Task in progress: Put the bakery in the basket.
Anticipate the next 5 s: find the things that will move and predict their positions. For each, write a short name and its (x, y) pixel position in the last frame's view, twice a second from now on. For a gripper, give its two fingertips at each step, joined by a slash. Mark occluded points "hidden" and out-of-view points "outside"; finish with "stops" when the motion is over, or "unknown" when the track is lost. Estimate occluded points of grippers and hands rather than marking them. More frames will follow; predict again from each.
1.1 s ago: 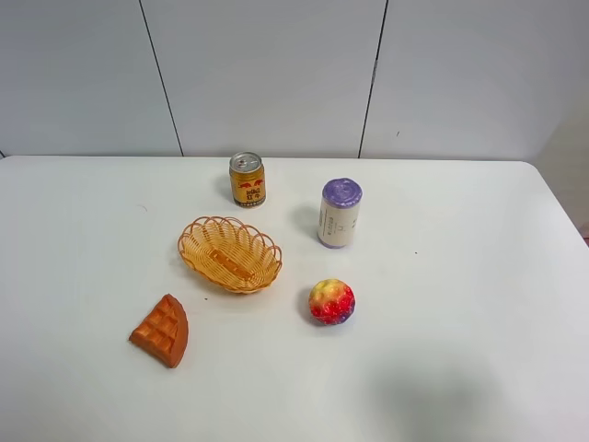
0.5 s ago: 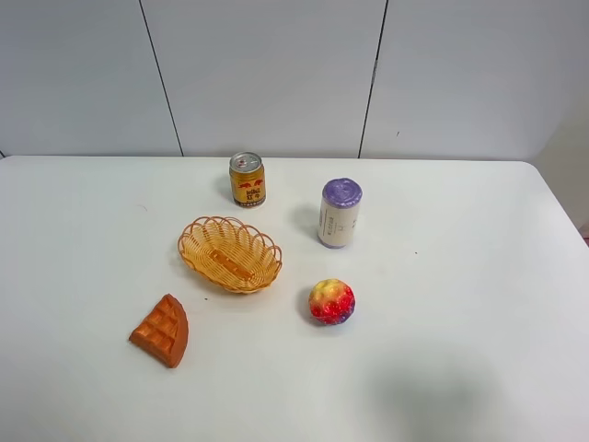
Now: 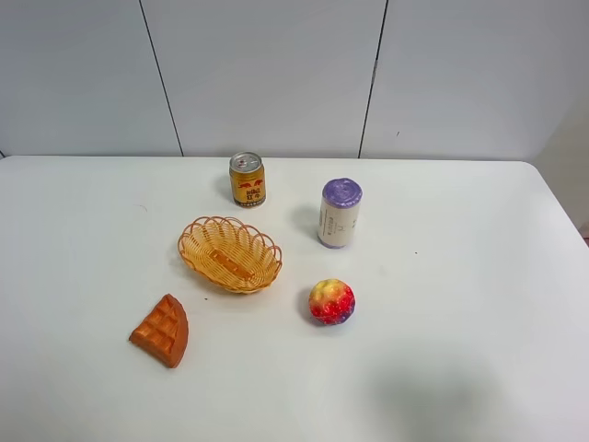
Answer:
brown waffle wedge: (162, 331) (162, 331) (162, 331) (162, 332) (161, 332) (161, 333) (161, 333) (161, 333) (160, 331) (158, 328) (182, 250)
black robot gripper: outside outside (162, 310)/(110, 295) (196, 338)/(130, 318) (196, 333)/(133, 314) (195, 328)/(136, 309) (192, 331)/(136, 311) (189, 343)/(137, 319) (185, 342)/(139, 320) (181, 337)/(142, 319) (205, 256)/(165, 241)

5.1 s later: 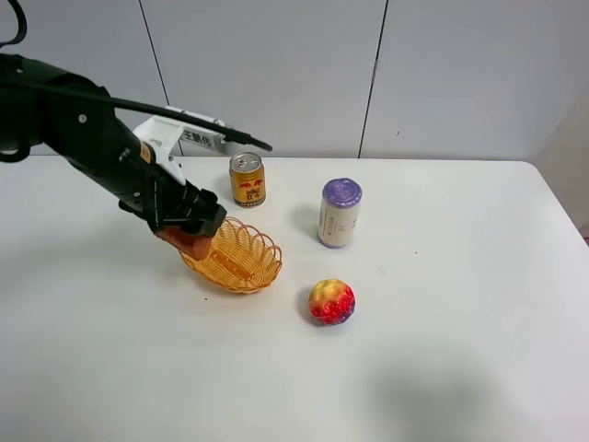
brown waffle wedge: (188, 230) (216, 249) (229, 257) stops
black robot gripper: (211, 236)/(170, 222) (239, 252)/(199, 238) (255, 254)/(207, 241) (230, 204)/(169, 193) (136, 136)/(80, 129) (51, 154)/(7, 150) outside outside outside outside outside

